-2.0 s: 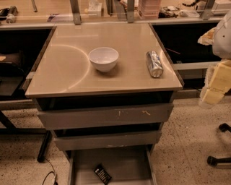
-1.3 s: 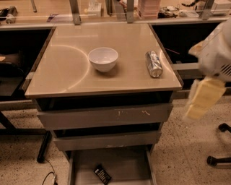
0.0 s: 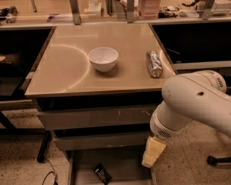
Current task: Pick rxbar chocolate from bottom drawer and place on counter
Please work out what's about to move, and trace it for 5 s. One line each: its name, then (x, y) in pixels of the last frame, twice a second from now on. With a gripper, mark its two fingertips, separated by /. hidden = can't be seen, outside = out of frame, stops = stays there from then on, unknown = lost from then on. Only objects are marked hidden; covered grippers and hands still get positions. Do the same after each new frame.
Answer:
robot gripper with yellow fingers: (146, 165)/(153, 121) (141, 175)/(148, 137) (135, 184)/(144, 152) (133, 184)/(142, 158) (129, 184)/(138, 166) (124, 184)/(133, 174) (122, 184)/(131, 176) (115, 184)/(123, 179) (113, 184)/(121, 180) (109, 184)/(119, 172) (107, 184)/(117, 171)

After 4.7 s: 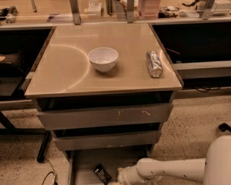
robot gripper with yellow fingers: (108, 184)/(118, 170) (106, 184)/(117, 171) (104, 184)/(115, 172) (102, 184)/(114, 172) (101, 184)/(114, 170) (100, 184)/(113, 169) (98, 184)/(111, 168) (97, 184)/(111, 167) (96, 184)/(112, 166) stops

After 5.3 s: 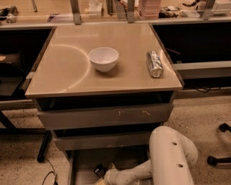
robot gripper with yellow fingers: (95, 184)/(112, 164) (95, 184)/(111, 165) (96, 184)/(110, 167) (94, 184)/(110, 166) (93, 183)/(110, 166) (93, 183)/(109, 167) (93, 182)/(109, 167) (96, 180)/(108, 168) (99, 177)/(107, 169) (98, 177)/(105, 169) (96, 176)/(102, 168)

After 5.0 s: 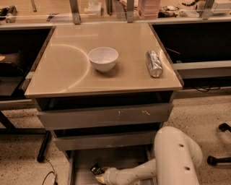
black rxbar chocolate bar: (100, 173) (103, 172) (106, 171) (107, 169) (105, 164) (105, 162) (105, 158) (99, 153) (95, 151) (92, 145) (90, 134)
robot gripper with yellow fingers: (96, 176)/(102, 168) (99, 175)/(105, 167) (102, 174)/(108, 166) (103, 172)/(109, 163) (101, 167)/(108, 158) (101, 165)/(108, 156) (101, 162)/(108, 152) (95, 159)/(102, 148) (90, 157)/(97, 145) (88, 152)/(95, 139) (85, 142)/(92, 128)

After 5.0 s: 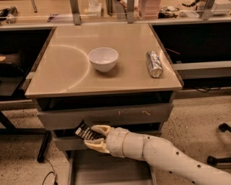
black rxbar chocolate bar: (90, 134) (83, 134) (82, 123) (80, 105) (77, 85) (74, 76) (70, 71) (66, 69) (62, 70) (60, 73) (59, 74)
robot gripper with yellow fingers: (85, 142)/(92, 128) (79, 143)/(85, 127) (78, 130)/(84, 115) (77, 112)/(83, 97) (74, 93)/(80, 78) (72, 84)/(77, 69) (69, 77)/(74, 63) (65, 75)/(69, 61) (60, 75)/(64, 63) (58, 77)/(62, 65) (57, 78)/(61, 66)

